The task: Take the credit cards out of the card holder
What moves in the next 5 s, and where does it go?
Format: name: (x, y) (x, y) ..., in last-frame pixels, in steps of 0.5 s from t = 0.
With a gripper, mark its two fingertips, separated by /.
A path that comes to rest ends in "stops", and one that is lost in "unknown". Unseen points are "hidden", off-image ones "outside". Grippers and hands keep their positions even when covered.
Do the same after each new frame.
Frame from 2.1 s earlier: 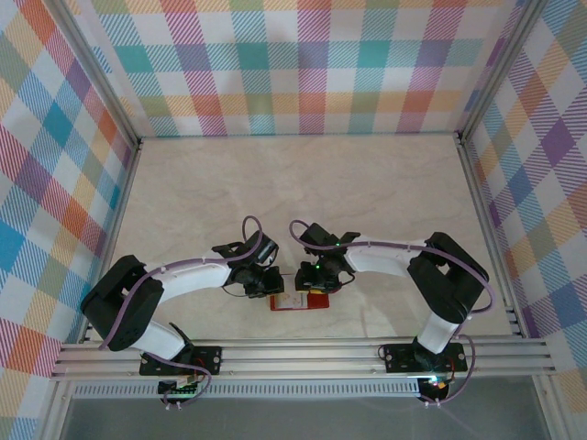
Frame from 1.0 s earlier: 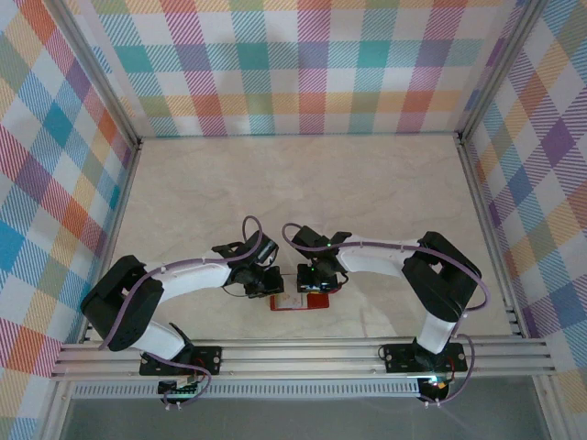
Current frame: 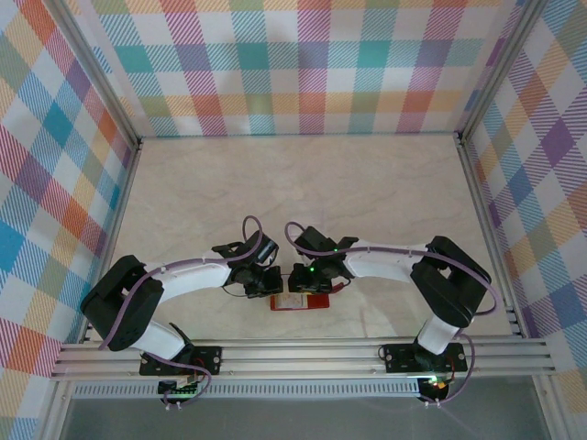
white credit card: (289, 292) (289, 292) (288, 292) (287, 292) (287, 292) (289, 292) (291, 292) (296, 289) (297, 275) (298, 262) (300, 248)
robot's left gripper: (279, 284)/(281, 283) (279, 284)/(281, 283) (277, 284)/(281, 283) (273, 281)/(279, 280) (273, 286)/(280, 285) (276, 286)/(281, 285) (276, 285)/(281, 284) (275, 284)/(280, 284) (271, 282)/(277, 281) (269, 273)/(275, 272) (263, 272)/(270, 271)
robot's right gripper: (292, 285)/(299, 285) (289, 284)/(300, 285) (292, 280)/(303, 280) (304, 281)/(312, 283) (300, 283)/(308, 284) (299, 286)/(304, 287) (299, 286)/(302, 287) (308, 282)/(310, 282) (316, 273)/(316, 273) (312, 257)/(313, 256) (308, 243)/(308, 242)

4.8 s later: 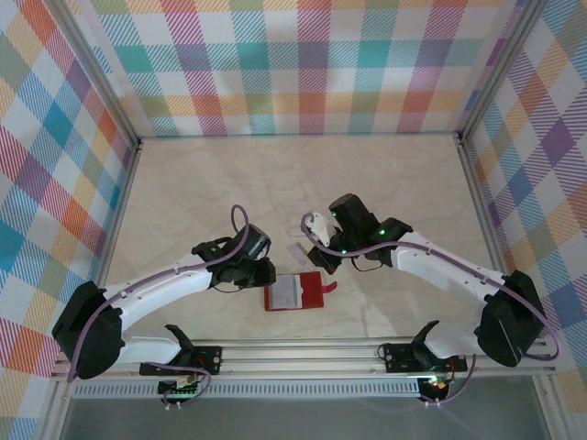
white credit card: (299, 254) (303, 239) (306, 224) (309, 213) (307, 222) stops
robot's left gripper: (266, 270)/(272, 269) (257, 274)/(263, 273) (254, 271)/(260, 269) (252, 270)/(259, 268) (249, 272)/(257, 270) (249, 271)/(256, 269) (249, 272)/(256, 270) (258, 275)/(265, 273) (265, 276)/(267, 276) stops
robot's right gripper: (310, 249)/(310, 249) (306, 217)/(306, 216) (308, 192)/(308, 192) (312, 207)/(312, 207) (312, 216)/(312, 213) (308, 201)/(308, 194) (305, 212)/(306, 200) (304, 213)/(309, 202) (311, 235)/(318, 234) (291, 268)/(297, 268) (279, 281)/(282, 281)

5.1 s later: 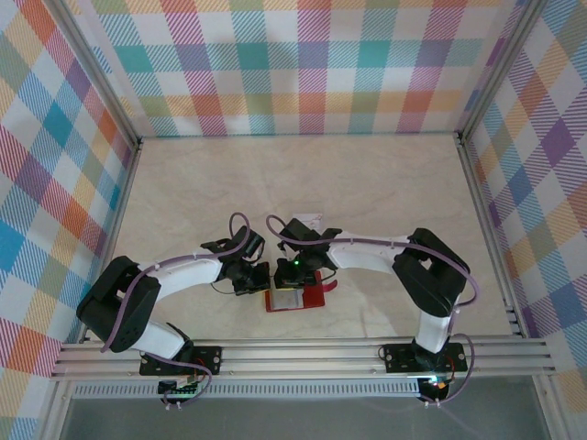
robot's right gripper: (277, 282)/(280, 282) (280, 285)/(283, 285) (283, 284)/(293, 283) (291, 284)/(306, 282) (302, 280)/(315, 277) (317, 278)/(327, 276) (303, 276)/(308, 275) (295, 282)/(297, 282) (293, 285)/(296, 285) stops

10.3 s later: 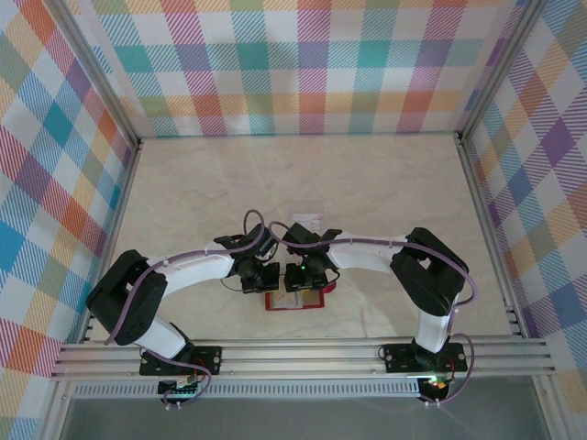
white credit card with red print: (285, 291) (289, 291) (288, 291) (288, 291) (289, 291) (289, 291) (288, 291) (288, 290) (290, 289) (302, 281) (310, 270)
robot's right gripper: (290, 284)/(299, 283) (294, 282)/(298, 281) (295, 278)/(302, 277) (292, 278)/(299, 278) (290, 281)/(299, 281) (291, 284)/(297, 285) (293, 286)/(296, 287) (291, 286)/(293, 287) (293, 283)/(293, 283) (305, 274)/(305, 274) (313, 259)/(313, 259)

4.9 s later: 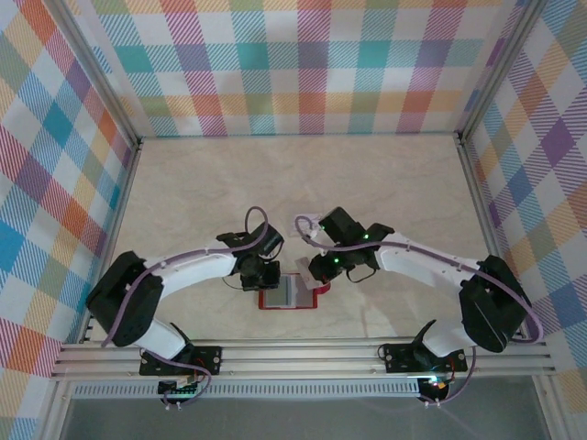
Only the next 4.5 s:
white credit card with red print: (309, 273) (315, 246) (313, 219) (309, 222) stops
robot's left gripper: (272, 278)/(274, 278) (260, 274)/(263, 273) (255, 281)/(258, 280) (257, 286)/(260, 285) (257, 287)/(260, 286) (258, 286)/(261, 285) (257, 275)/(260, 274) (262, 273)/(263, 273) (262, 282)/(262, 282) (263, 283)/(263, 283)
robot's right gripper: (313, 267)/(314, 266) (323, 235)/(323, 235) (314, 205)/(314, 205) (315, 212)/(315, 212) (315, 213)/(314, 204) (313, 196)/(315, 184) (310, 216)/(318, 213) (301, 252)/(309, 253) (288, 267)/(294, 267) (273, 279)/(276, 279)

